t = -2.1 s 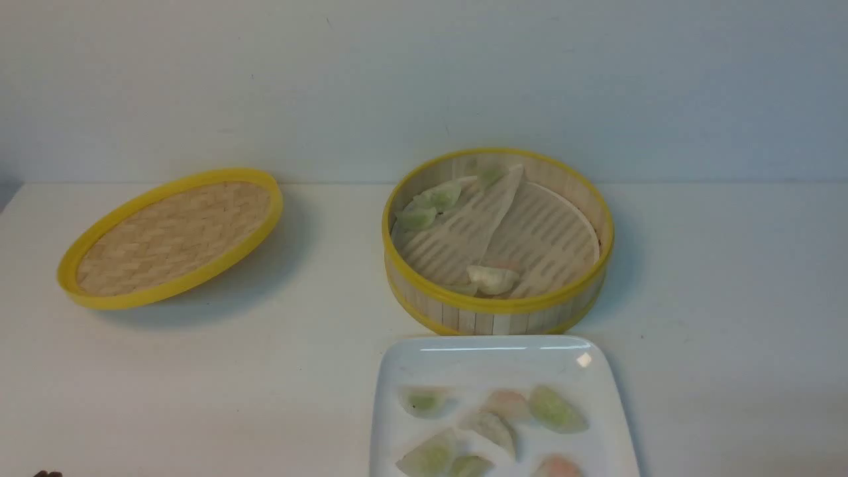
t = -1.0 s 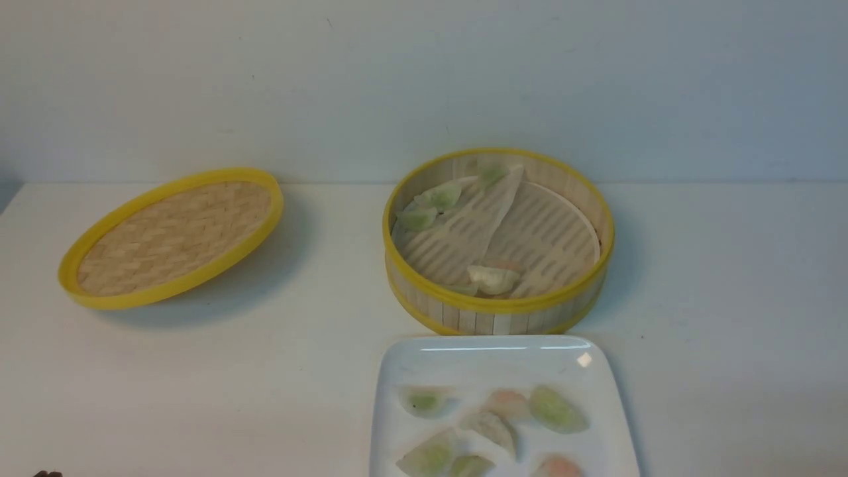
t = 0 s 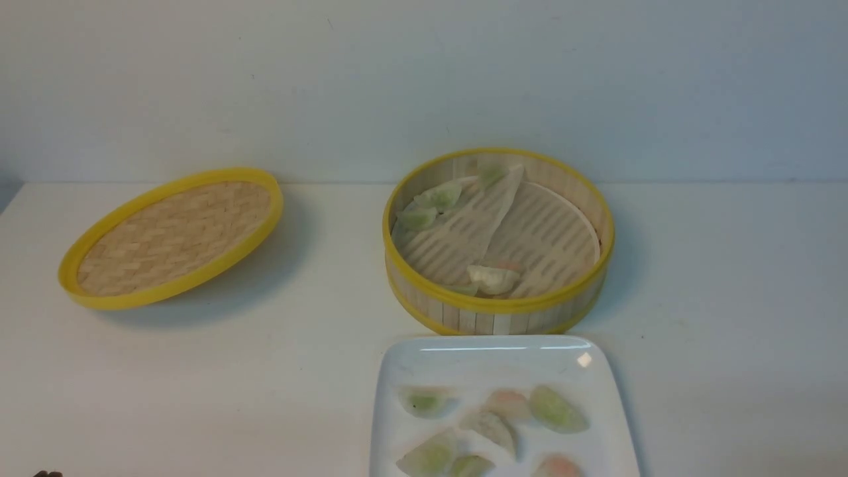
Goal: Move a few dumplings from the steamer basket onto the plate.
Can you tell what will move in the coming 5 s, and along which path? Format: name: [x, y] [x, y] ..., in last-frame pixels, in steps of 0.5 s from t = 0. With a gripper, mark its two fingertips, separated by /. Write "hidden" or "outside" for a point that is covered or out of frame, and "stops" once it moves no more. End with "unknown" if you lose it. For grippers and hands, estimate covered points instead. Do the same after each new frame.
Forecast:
robot's left gripper: outside [71, 463]/[71, 463] outside outside [161, 383]/[161, 383] [163, 374]/[163, 374] [163, 376]/[163, 376] [163, 378]/[163, 378] [163, 379]/[163, 379] [162, 385]/[162, 385] [162, 387]/[162, 387]
robot's right gripper: outside outside outside outside [782, 240]/[782, 240] [557, 230]/[559, 229] [469, 267]/[491, 244] [463, 279]/[476, 261] [483, 253]/[483, 253] [498, 275]/[511, 262] [501, 282]/[510, 274]

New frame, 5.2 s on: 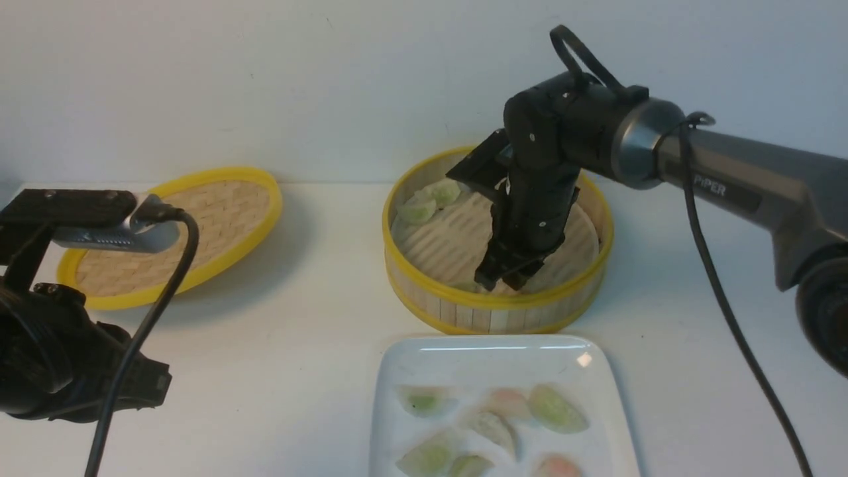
white dumpling: [501, 282] [535, 324] [556, 358] [527, 361] stops
robot's left gripper: [162, 387]/[162, 387] [162, 388]/[162, 388] [196, 370]/[196, 371] [266, 391]/[266, 391] [269, 378]/[269, 378] [269, 380]/[269, 381] [268, 387]/[268, 387] [267, 390]/[267, 390] stops
robot's right gripper: [512, 280]/[520, 272] [517, 202]/[529, 194] [548, 375]/[559, 367] [522, 368]/[538, 357] [502, 306]/[535, 285] [506, 247]/[534, 223] [501, 270]/[523, 253] [530, 181]/[548, 172] [537, 375]/[556, 366] [524, 419]/[544, 405] [530, 372]/[564, 353]

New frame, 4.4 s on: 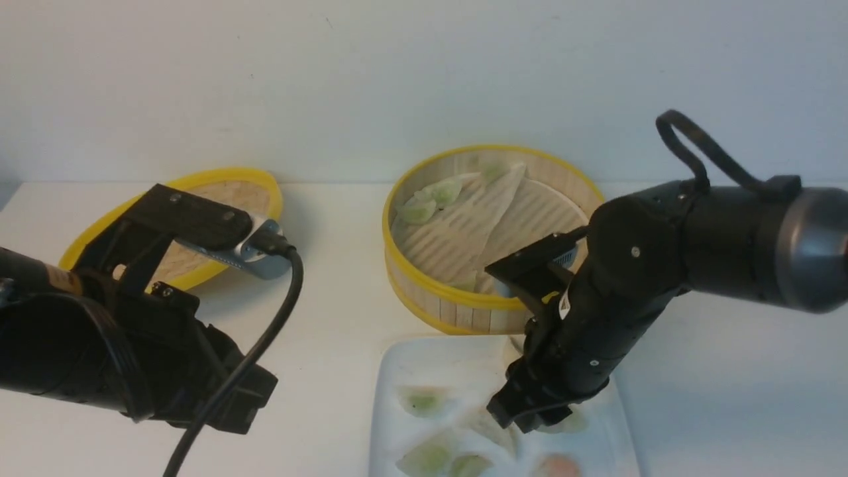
robot's left gripper: [267, 390]/[267, 390] [266, 397]/[266, 397] [270, 376]/[270, 376] [277, 358]/[277, 358] [274, 346]/[274, 346] [68, 184]/[68, 184] outside outside outside [17, 476]/[17, 476] outside
robot's right gripper: [522, 418]/[540, 406] [521, 397]/[561, 374] [821, 143]/[821, 143] outside outside outside outside outside outside stops

